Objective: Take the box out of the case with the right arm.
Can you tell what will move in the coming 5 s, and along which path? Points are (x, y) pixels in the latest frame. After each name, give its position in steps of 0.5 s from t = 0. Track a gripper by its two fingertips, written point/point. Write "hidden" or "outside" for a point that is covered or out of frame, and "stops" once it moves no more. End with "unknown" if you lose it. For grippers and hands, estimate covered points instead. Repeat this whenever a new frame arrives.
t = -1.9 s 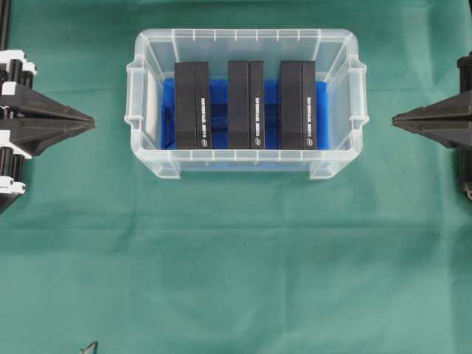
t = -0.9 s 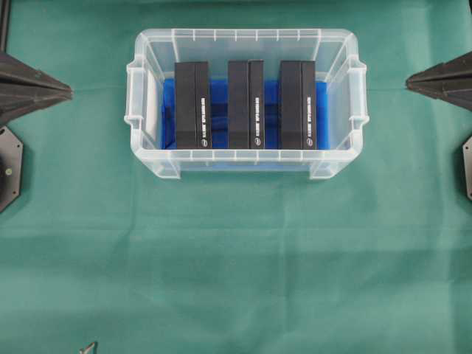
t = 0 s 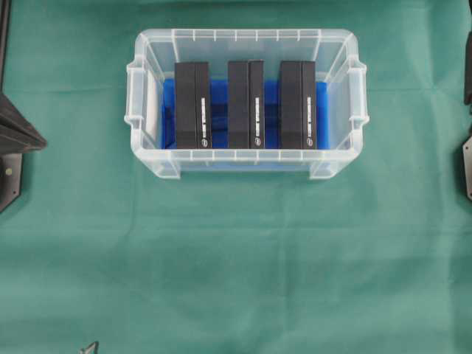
robot's left gripper: (39, 153)/(38, 159) (12, 152)/(12, 157) (12, 153)/(12, 158) (9, 152)/(9, 158) (9, 152)/(9, 157) (8, 152)/(8, 157) (8, 153)/(7, 158) (8, 153)/(7, 158) (7, 152)/(7, 157) (0, 150)/(0, 155) outside
robot's right gripper: outside outside outside (468, 126)/(470, 125) (464, 69)/(466, 69) (461, 64)/(463, 63) (447, 64)/(470, 62) (429, 66)/outside (430, 67)/outside (385, 70)/(444, 74) (253, 75)/(311, 77)

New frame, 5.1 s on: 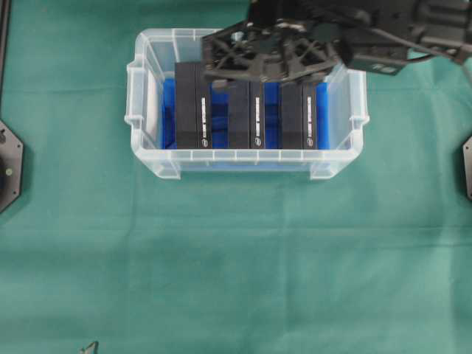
robot's right gripper: (232, 78)/(290, 80) (216, 81)/(274, 83) (216, 81)/(274, 82) (216, 80)/(274, 81) (216, 80)/(274, 81) (220, 83)/(278, 83) (222, 83)/(278, 82) (223, 89)/(276, 90) (221, 102)/(271, 105) (221, 106)/(270, 108) (229, 106)/(264, 109)

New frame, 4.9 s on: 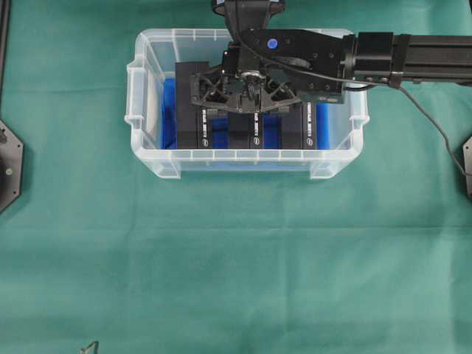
black camera box: (246, 105) (246, 105) (247, 100) (246, 85) (247, 76) (247, 73) (247, 74) (246, 83) (245, 130) (248, 190) (251, 203)
robot's right gripper: (229, 106)/(264, 109) (229, 106)/(264, 108) (230, 95)/(268, 97) (229, 65)/(272, 68) (229, 54)/(274, 59) (229, 54)/(274, 59) (229, 55)/(274, 59) (228, 61)/(273, 66) (224, 116)/(270, 120) (228, 189)/(276, 190) (230, 206)/(278, 208)

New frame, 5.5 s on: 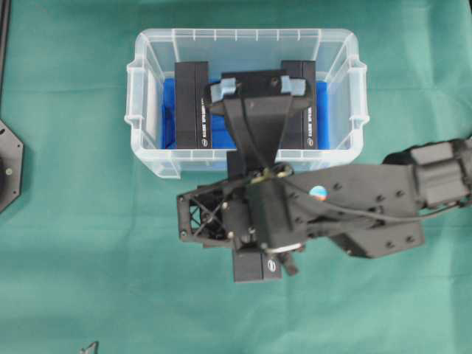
black camera box: (254, 216) (251, 237) (249, 244) stops
robot's right gripper: (231, 209)/(279, 210) (232, 230)/(273, 232) (232, 239)/(269, 241) (232, 241)/(268, 244) (228, 240)/(277, 245) (230, 237)/(280, 243) (243, 212)/(301, 217) (259, 209)/(315, 212) (350, 207)/(407, 211) (414, 209)/(469, 213) (405, 168)/(460, 171)

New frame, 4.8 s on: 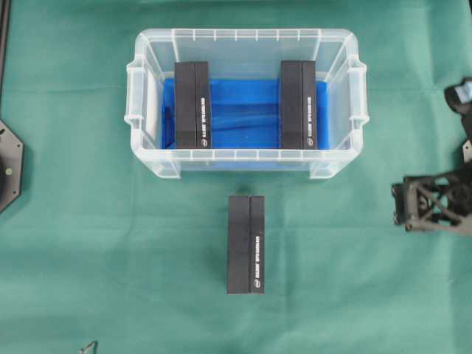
robot's right gripper: (406, 197)/(461, 201) (406, 116)/(461, 117) (406, 86)/(460, 87) (406, 86)/(460, 87) (377, 88)/(427, 90) (260, 71)/(311, 70) (182, 82)/(232, 79) (162, 92)/(211, 89) stops

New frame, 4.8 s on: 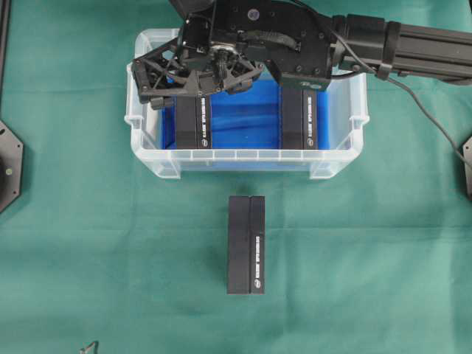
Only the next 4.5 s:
robot's right gripper: (159, 92)/(214, 87) (159, 91)/(214, 87) (159, 92)/(214, 88) (161, 97)/(214, 92) (164, 91)/(214, 87) (170, 103)/(219, 99) (170, 106)/(218, 104) (176, 110)/(213, 110) (179, 114)/(217, 113) (169, 80)/(213, 80)

